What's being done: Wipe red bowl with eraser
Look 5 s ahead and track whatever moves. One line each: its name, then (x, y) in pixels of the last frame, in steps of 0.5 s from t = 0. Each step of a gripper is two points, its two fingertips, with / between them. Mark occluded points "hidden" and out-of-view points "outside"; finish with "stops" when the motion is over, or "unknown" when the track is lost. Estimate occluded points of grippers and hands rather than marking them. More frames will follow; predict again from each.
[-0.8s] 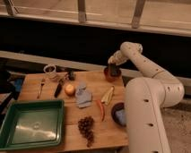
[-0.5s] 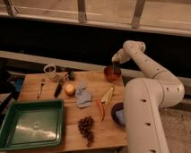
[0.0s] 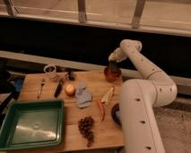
black eraser: (113, 67) (113, 72) (113, 69) (111, 68) (111, 74) (112, 70) (111, 74) (112, 76) (111, 73) (110, 75) (110, 75)
red bowl: (113, 74) (112, 74) (111, 74) (111, 74) (110, 76) (110, 78) stops
robot's right gripper: (115, 59)/(115, 59) (113, 65)/(113, 65) (118, 61)/(119, 61) (111, 62)/(112, 62) (111, 67)/(112, 67) (113, 62)/(114, 62) (109, 66)/(110, 66) (110, 70)/(111, 70) (111, 64)/(112, 64) (109, 68)/(109, 68) (108, 71)/(109, 71)

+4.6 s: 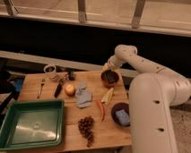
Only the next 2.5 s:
robot's right gripper: (108, 70)/(109, 69) (108, 70)/(109, 70) (109, 65)/(110, 65) (109, 70)/(110, 70) (110, 68)/(111, 68) (109, 65)/(110, 65)

